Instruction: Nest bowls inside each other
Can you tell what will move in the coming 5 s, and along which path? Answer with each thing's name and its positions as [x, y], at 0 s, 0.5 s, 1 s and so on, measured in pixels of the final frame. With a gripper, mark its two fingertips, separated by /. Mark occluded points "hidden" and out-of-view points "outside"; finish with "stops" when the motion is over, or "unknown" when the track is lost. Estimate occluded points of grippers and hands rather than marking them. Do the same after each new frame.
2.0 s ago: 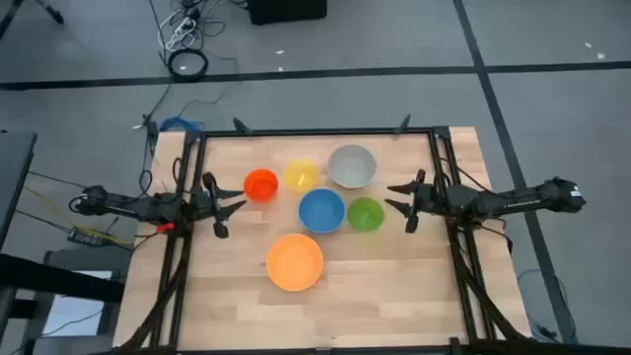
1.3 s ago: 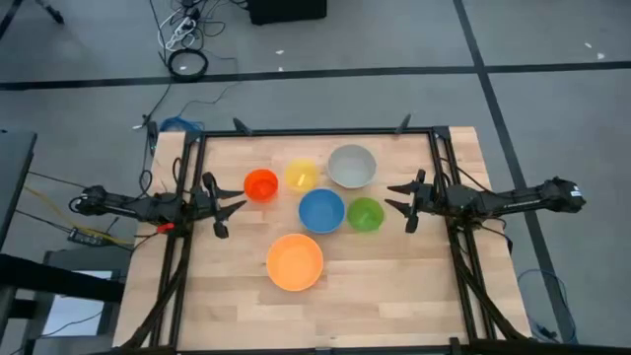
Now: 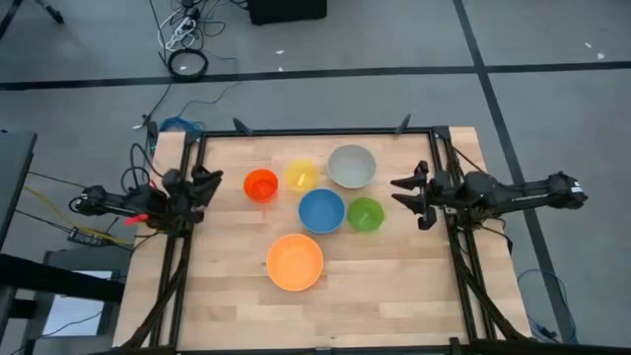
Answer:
orange bowl: [295, 262] [295, 262] [295, 262] [295, 262] [295, 262] [295, 262] [298, 264] [303, 267] [308, 271] [326, 220] [347, 157]
robot's left gripper: [222, 173]/[221, 179] [240, 180]/[240, 185] [272, 194]/[275, 202] [280, 219]/[281, 228] [280, 228]/[281, 236] [265, 242]/[269, 249] [263, 248]/[267, 253] [264, 246]/[268, 251] [265, 243]/[269, 249] [269, 241]/[273, 247] [280, 240]/[283, 246]
robot's right gripper: [391, 195]/[391, 184] [381, 191]/[384, 180] [349, 203]/[352, 192] [333, 228]/[334, 217] [330, 228]/[331, 217] [331, 246]/[333, 236] [322, 252]/[325, 241] [315, 258]/[320, 248] [316, 256]/[318, 251] [323, 232]/[323, 232] [362, 144]/[362, 144]

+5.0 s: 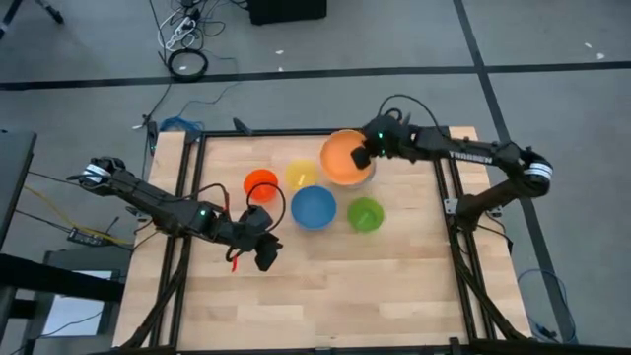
blue bowl: [314, 207] [314, 207] [314, 207] [314, 207] [314, 207] [314, 207] [314, 207] [314, 208] [304, 205] [337, 174] [340, 172]
robot's left gripper: [280, 240]/[283, 246] [280, 238]/[283, 244] [281, 225]/[285, 232] [283, 225]/[287, 232] [283, 225]/[287, 232] [289, 227]/[289, 236] [298, 220]/[297, 228] [298, 216]/[297, 224] [301, 227]/[300, 228] [334, 197]/[334, 197] [341, 168]/[341, 168]
robot's right gripper: [362, 144]/[362, 144] [359, 154]/[363, 151] [364, 142]/[373, 136] [362, 160]/[369, 155] [362, 146]/[368, 141] [391, 184]/[394, 177] [395, 197]/[398, 190] [389, 207]/[392, 200] stops

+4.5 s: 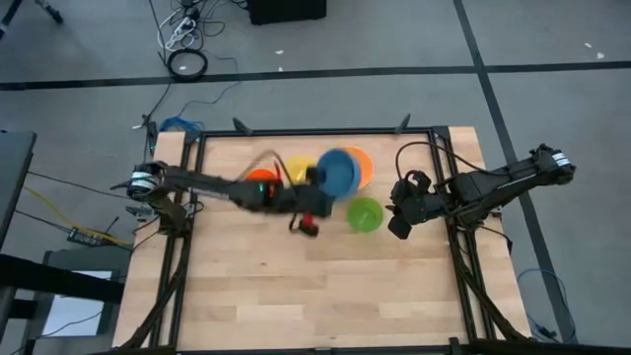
green bowl: [365, 215] [365, 215] [365, 215] [365, 215] [365, 215] [365, 215] [365, 215] [365, 215] [365, 215] [365, 215] [353, 185]
robot's left gripper: [334, 197]/[334, 197] [341, 168]/[341, 168] [347, 178]/[347, 182] [346, 175]/[347, 181] [353, 183]/[353, 190] [342, 178]/[344, 183] [347, 201]/[348, 206] [324, 208]/[325, 214] [296, 197]/[298, 204] [257, 190]/[261, 196] [247, 186]/[251, 192]
robot's right gripper: [387, 207]/[391, 200] [388, 207]/[391, 199] [389, 207]/[392, 200] [389, 207]/[392, 200] [386, 204]/[391, 196] [386, 204]/[391, 196] [387, 207]/[392, 199] [379, 203]/[389, 194] [371, 208]/[379, 199] [369, 209]/[369, 209] [359, 173]/[359, 172]

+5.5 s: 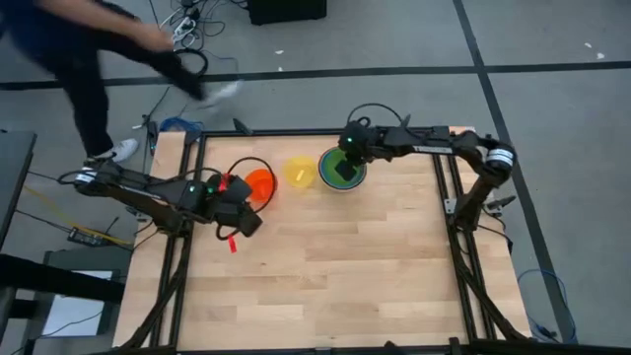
red bowl: [260, 185] [260, 185] [260, 185] [260, 185] [260, 185] [260, 185] [260, 185] [283, 171] [305, 158] [332, 157] [341, 163]
robot's left gripper: [246, 198]/[251, 202] [253, 200]/[257, 204] [252, 193]/[256, 198] [259, 203]/[260, 208] [259, 198]/[260, 203] [259, 197]/[261, 204] [258, 197]/[260, 206] [266, 205]/[266, 206] [301, 181]/[301, 181] [336, 176]/[336, 176] [342, 173]/[342, 179]
robot's right gripper: [347, 157]/[347, 157] [344, 159]/[350, 153] [340, 169]/[346, 160] [368, 182]/[374, 171] [373, 192]/[379, 182] [373, 194]/[379, 183] [373, 194]/[379, 184] [373, 194]/[379, 184] [379, 194]/[385, 183] [384, 201]/[391, 190] [387, 207]/[393, 196]

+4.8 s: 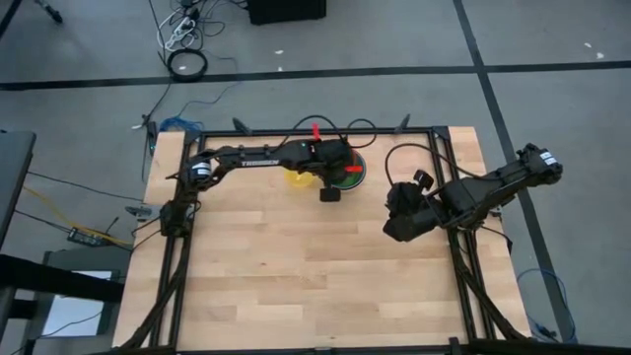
yellow bowl: [300, 172] [300, 172] [300, 172] [300, 172] hidden hidden hidden hidden [353, 169] stops
robot's left gripper: [341, 173]/[341, 176] [340, 177]/[340, 184] [313, 178]/[312, 185] [301, 181]/[300, 187] [300, 184]/[300, 185] [315, 178]/[315, 178] [338, 175]/[338, 175] [353, 166]/[353, 169] [353, 173]/[353, 176] [350, 175]/[350, 179] [350, 185]/[350, 188]
robot's right gripper: [387, 205]/[393, 194] [387, 207]/[393, 197] [390, 208]/[397, 198] [391, 215]/[397, 206] stops

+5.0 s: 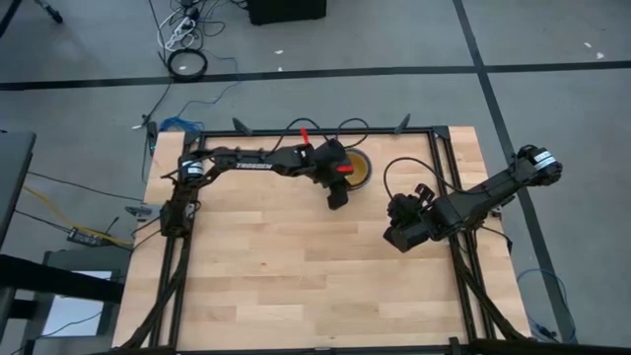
robot's left gripper: [350, 185]/[350, 188] [356, 190]/[356, 193] [346, 193]/[345, 197] [319, 149]/[317, 155] [312, 150]/[311, 154] [268, 177]/[266, 182] [251, 208]/[250, 212] [253, 209]/[252, 213] [232, 202]/[231, 206] [213, 201]/[211, 206] [203, 199]/[202, 204]
robot's right gripper: [390, 215]/[396, 206] [389, 214]/[395, 205] [361, 233]/[361, 220] [416, 170]/[413, 151] [417, 154]/[414, 138] [421, 179]/[419, 165] [403, 198]/[402, 187] [393, 203]/[392, 193] [395, 201]/[394, 190] [402, 192]/[401, 181] [422, 182]/[421, 170]

